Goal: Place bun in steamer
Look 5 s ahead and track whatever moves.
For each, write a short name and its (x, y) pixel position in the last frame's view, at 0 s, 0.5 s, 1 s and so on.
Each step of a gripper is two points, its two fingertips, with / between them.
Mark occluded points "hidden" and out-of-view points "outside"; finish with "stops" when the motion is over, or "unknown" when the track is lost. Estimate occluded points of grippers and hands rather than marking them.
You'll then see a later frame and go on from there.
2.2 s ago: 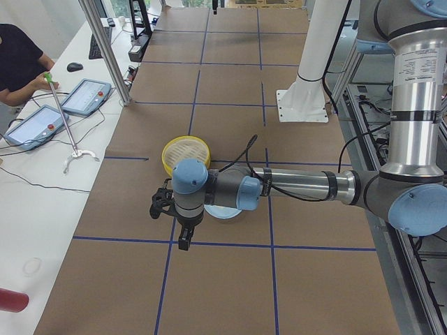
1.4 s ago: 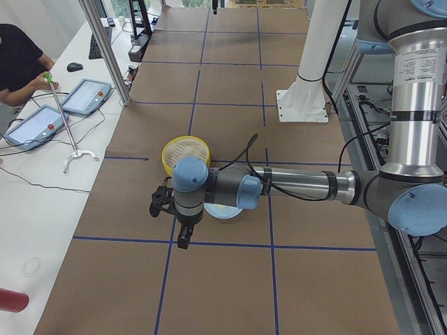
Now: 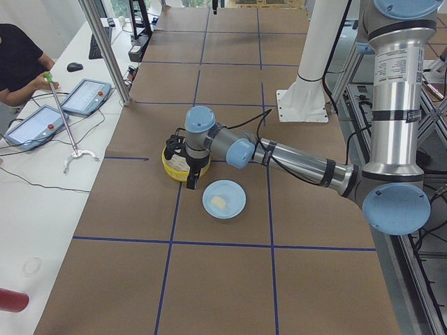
pale white bun: (219, 202) (219, 202) (219, 202) (219, 202) (219, 202) (219, 202) (219, 202) (219, 202) (219, 202) (219, 202) (221, 194)
robot's left gripper: (192, 188)/(199, 169) (199, 201)/(204, 182) (206, 206)/(210, 188) (211, 207)/(215, 189) (216, 210)/(220, 192) (218, 212)/(222, 194) (218, 211)/(221, 195) (218, 208)/(221, 197) (218, 207)/(220, 198) (218, 205)/(220, 198) (218, 203)/(220, 196)

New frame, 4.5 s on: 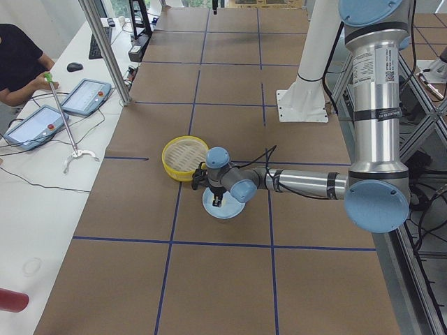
pale white bun: (219, 202) (221, 194) (223, 185) (220, 173) (207, 153) (195, 142) (189, 147) (185, 151) (188, 153) stops
robot's left gripper: (218, 205)/(220, 198) (218, 203)/(220, 196) (223, 194)/(225, 188) (223, 180)/(224, 174) (207, 156)/(209, 151) (193, 142)/(195, 137) (185, 151)/(186, 147) (186, 157)/(188, 153) (190, 158)/(192, 153) (189, 161)/(193, 147) (185, 152)/(190, 138)

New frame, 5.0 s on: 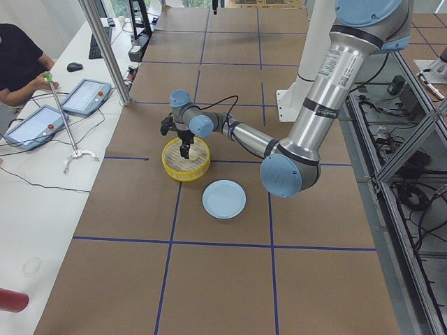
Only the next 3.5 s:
robot's left gripper: (185, 150)/(190, 136) (177, 145)/(182, 129) (170, 191)/(177, 171) (191, 242)/(198, 219) (197, 248)/(204, 223) (199, 246)/(205, 222) (199, 244)/(205, 219) (199, 242)/(205, 218)

